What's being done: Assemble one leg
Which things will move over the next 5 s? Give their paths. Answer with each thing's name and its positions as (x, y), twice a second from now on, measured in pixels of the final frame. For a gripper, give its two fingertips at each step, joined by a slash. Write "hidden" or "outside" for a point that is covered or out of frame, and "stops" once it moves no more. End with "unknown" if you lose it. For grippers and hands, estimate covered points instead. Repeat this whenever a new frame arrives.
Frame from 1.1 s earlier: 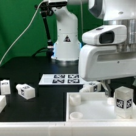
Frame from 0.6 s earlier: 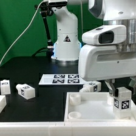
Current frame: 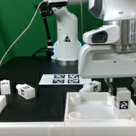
gripper: (116, 95)/(129, 95) (120, 93)/(132, 95) (122, 92)/(130, 96) (117, 91)/outside (112, 92)/outside (112, 94)/outside (110, 96)/(135, 93) (116, 95)/(127, 94) (116, 95)/(128, 94) (118, 94)/(131, 95) (121, 93)/(132, 95)

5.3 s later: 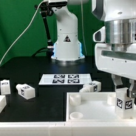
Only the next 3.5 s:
white table leg with tags: (125, 103) (125, 103) (125, 103) (125, 103) (125, 103) (122, 104) (120, 104) (118, 104)
white square tabletop: (99, 107) (99, 107) (99, 107) (99, 107) (99, 107) (98, 107) (96, 106) (95, 106)
gripper: (122, 93)/(130, 96) (116, 92)/(134, 98) (112, 93)/outside (110, 97)/outside (115, 97)/(135, 95) (119, 96)/(130, 95) (118, 96)/(131, 96) (113, 95)/(125, 97)

